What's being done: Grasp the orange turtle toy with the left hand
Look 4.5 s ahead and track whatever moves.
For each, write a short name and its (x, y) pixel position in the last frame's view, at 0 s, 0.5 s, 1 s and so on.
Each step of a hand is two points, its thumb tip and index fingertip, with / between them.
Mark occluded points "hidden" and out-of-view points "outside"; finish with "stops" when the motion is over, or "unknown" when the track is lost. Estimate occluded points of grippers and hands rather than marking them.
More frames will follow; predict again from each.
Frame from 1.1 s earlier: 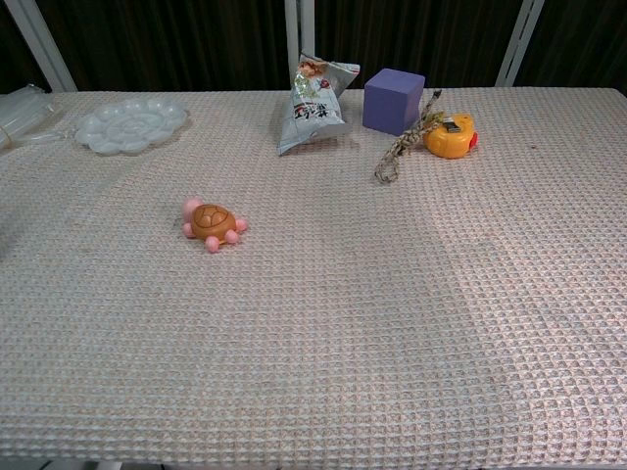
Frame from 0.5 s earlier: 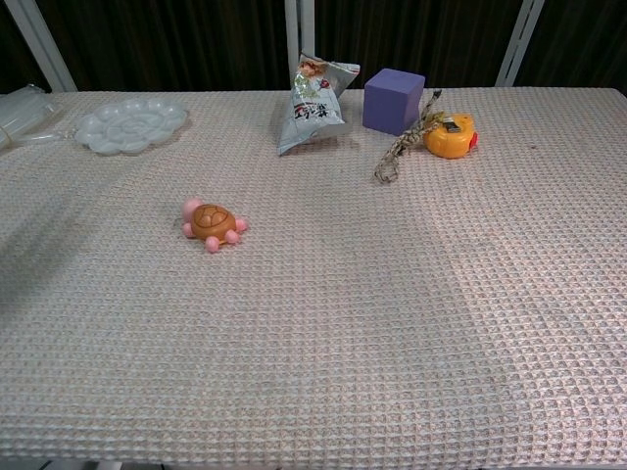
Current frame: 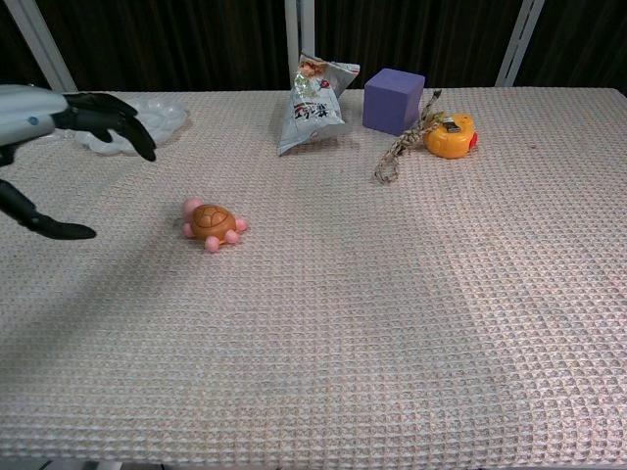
orange turtle toy: (213, 224) (213, 224) (208, 226) (190, 232) (185, 233) (181, 233) (178, 232) (186, 234) (183, 225) (177, 224)
left robot hand: (95, 234)/(154, 160) (178, 252)/(229, 200) (193, 244)/(226, 210) (199, 241)/(194, 217) (193, 247)/(197, 218) (186, 253)/(203, 220) (187, 249)/(195, 215) (181, 254)/(223, 203) (185, 242)/(206, 208) (184, 239)/(190, 212)

